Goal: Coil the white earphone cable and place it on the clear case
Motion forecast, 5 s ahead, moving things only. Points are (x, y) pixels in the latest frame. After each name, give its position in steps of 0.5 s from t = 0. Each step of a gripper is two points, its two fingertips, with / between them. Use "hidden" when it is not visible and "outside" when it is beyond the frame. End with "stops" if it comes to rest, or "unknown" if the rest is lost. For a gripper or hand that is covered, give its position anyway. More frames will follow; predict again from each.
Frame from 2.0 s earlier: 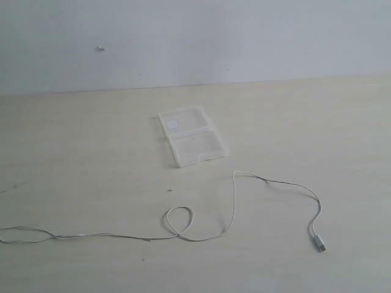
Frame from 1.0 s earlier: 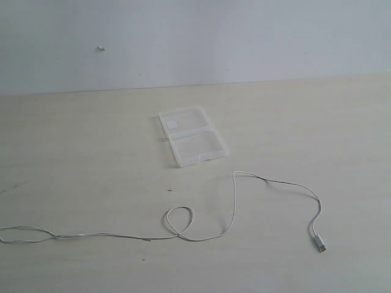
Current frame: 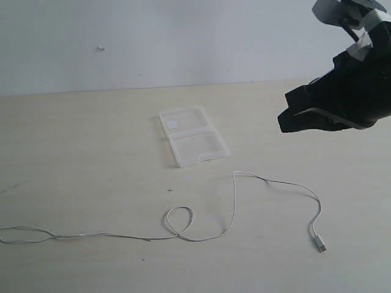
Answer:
white earphone cable: (176, 221) (176, 221) (176, 221) (176, 221) (176, 221) (176, 221) (176, 221) (175, 222) (175, 223) (174, 217) (172, 207)
robot's right gripper: (280, 125)/(281, 125) (267, 124)/(268, 123) (184, 158)/(202, 149) (167, 198)/(181, 179) (177, 217)/(193, 202) (182, 215)/(198, 201) (177, 216)/(194, 203) (182, 216)/(193, 207) (181, 222)/(189, 215) (193, 213)/(193, 213) (190, 189)/(190, 189)

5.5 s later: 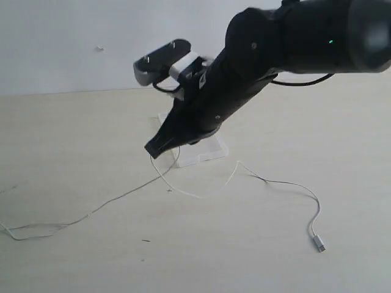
white earphone cable: (170, 197) (164, 157) (177, 137) (202, 131) (221, 125) (216, 125) (227, 126) (238, 127) (215, 127) (222, 128) (238, 126)
robot's left gripper: outside outside outside outside outside outside outside outside outside outside (32, 121)/(32, 121)
robot's right gripper: (174, 141)/(174, 141) (171, 26)/(172, 26) outside outside stops

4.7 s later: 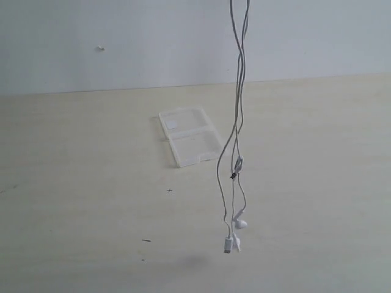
white earphone cable: (236, 128) (224, 125) (220, 127) (208, 130) (175, 130) (196, 131) (189, 134) (178, 130) (195, 124) (186, 123) (177, 122)
robot's left gripper: outside (59, 111)/(59, 111) (67, 92)/(67, 92) (122, 61)/(137, 84) (152, 50)/(173, 70) (160, 55)/(183, 73) (181, 64)/(203, 89) (182, 77)/(204, 104) (178, 77)/(200, 104) (176, 69)/(200, 94) (173, 75)/(190, 91)

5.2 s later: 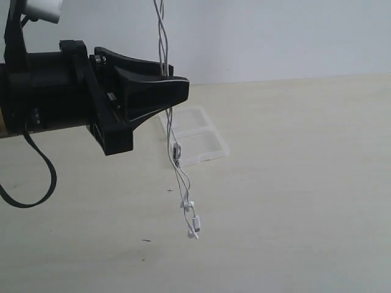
white earphone cable: (173, 122) (157, 115) (140, 108) (136, 103) (135, 97) (130, 106) (125, 119) (116, 134) (102, 150) (101, 154) (101, 156)
robot's left gripper: (173, 75)/(189, 91) (179, 81)/(183, 85) (160, 59)/(161, 60) (128, 38)/(128, 39) (112, 37)/(113, 38) (107, 29)/(107, 30) (103, 27)/(104, 28) (101, 38)/(102, 38) (100, 66)/(101, 67) stops
robot's right gripper: outside outside outside outside outside (221, 11)/(222, 11) (214, 58)/(227, 50) (226, 50)/(256, 32) (140, 43)/(170, 29) (97, 100)/(132, 79) (85, 89)/(121, 70)

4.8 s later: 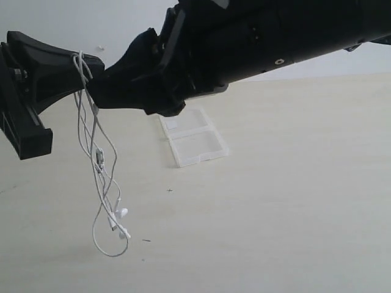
white earphone cable: (101, 156) (101, 156) (106, 156) (113, 156) (115, 156) (116, 157) (116, 157) (113, 154) (105, 141) stops
robot's left gripper: (101, 69)/(102, 69) (101, 68)/(101, 69) (101, 69)/(102, 69) (106, 74)/(107, 75) (100, 69)/(101, 70) (97, 66)/(97, 67) (94, 65)/(94, 66) (90, 58)/(90, 59) (86, 51)/(87, 52) (82, 47)/(83, 48) (82, 47)/(83, 48)
robot's right gripper: (94, 96)/(129, 73) (77, 86)/(114, 70) (58, 117)/(97, 97) (114, 120)/(116, 119) (127, 120)/(128, 119) (134, 118)/(135, 117) (134, 122)/(135, 121) (133, 134)/(140, 127) (122, 151)/(151, 123) (123, 163)/(156, 127) (108, 141)/(143, 107)

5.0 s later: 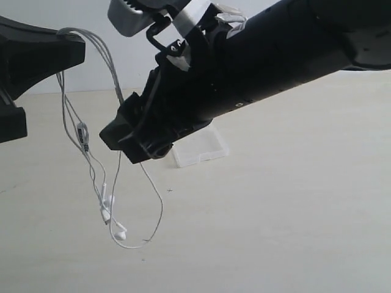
white earphone cable: (105, 142) (104, 140) (101, 129) (96, 115) (97, 115) (99, 114) (97, 113) (91, 107) (91, 108) (93, 112) (97, 114)
robot's left gripper: (82, 47)/(83, 48) (81, 43)/(82, 43) (80, 41)/(80, 41) (74, 13)/(75, 14) (71, 15)/(72, 16) (68, 13)/(69, 14) (67, 6)/(67, 7) outside outside stops
robot's right gripper: (108, 141)/(143, 107) (91, 131)/(129, 99) (83, 152)/(120, 120) (70, 144)/(108, 119) (98, 172)/(138, 144) (144, 154)/(180, 126) (171, 193)/(209, 169) (142, 183)/(182, 172) (123, 210)/(159, 196) (129, 200)/(142, 195) (141, 206)/(141, 206)

